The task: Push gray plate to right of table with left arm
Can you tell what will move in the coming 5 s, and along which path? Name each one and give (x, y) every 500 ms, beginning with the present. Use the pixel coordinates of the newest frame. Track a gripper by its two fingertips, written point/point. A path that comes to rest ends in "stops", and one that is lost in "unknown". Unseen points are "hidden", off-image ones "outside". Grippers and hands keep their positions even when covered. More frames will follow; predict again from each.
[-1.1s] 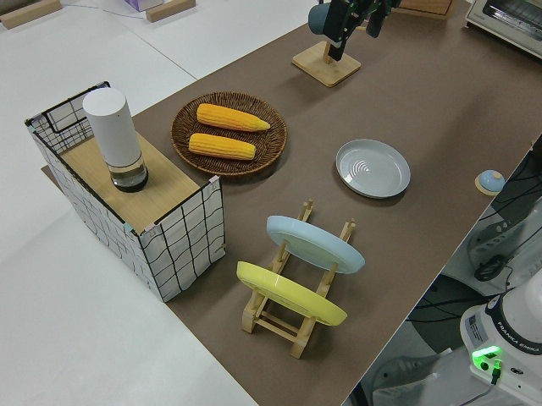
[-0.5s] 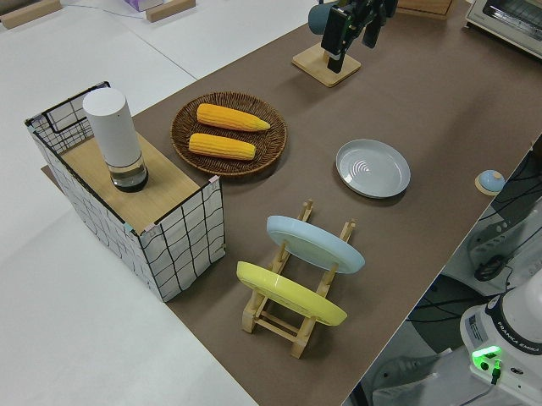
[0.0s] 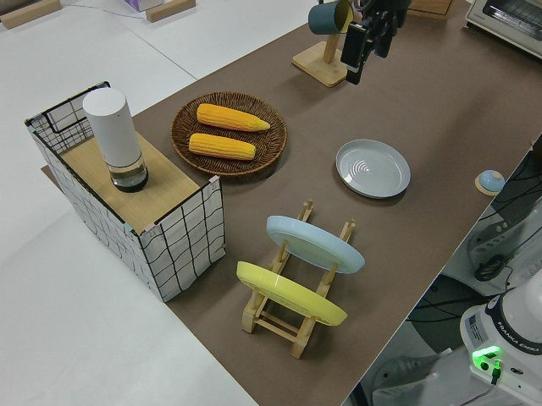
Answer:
gray plate: (373, 168) (373, 168) (373, 168) (373, 168) (373, 168) (376, 164) (382, 156) (401, 137) (429, 109) (443, 95) (450, 89)
black robot gripper: (352, 82)/(381, 56) (364, 117)/(388, 90) (360, 154)/(382, 127) (353, 187)/(373, 161) (351, 195)/(365, 177) (356, 191)/(365, 180) (366, 180)/(371, 175) (390, 159)/(393, 156) (423, 131)/(426, 127) (441, 115)/(445, 109) (448, 109)/(455, 97)

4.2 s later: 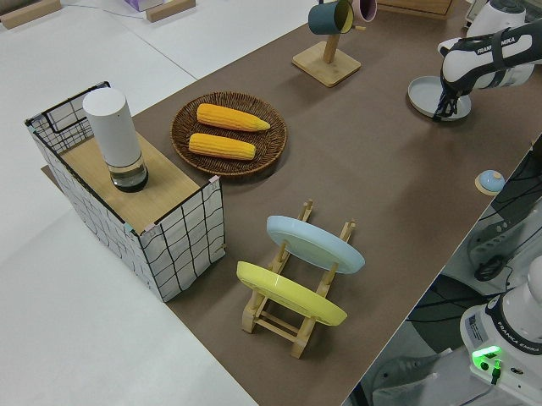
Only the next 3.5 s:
gray plate: (440, 98) (446, 92) (452, 87) (457, 82) stops
black robot gripper: (436, 119)/(439, 116) (444, 113)/(449, 104) (451, 107)/(459, 92) (454, 100)/(465, 81) (439, 95)/(451, 75) (423, 91)/(437, 70) (389, 94)/(413, 73) (356, 98)/(389, 76)

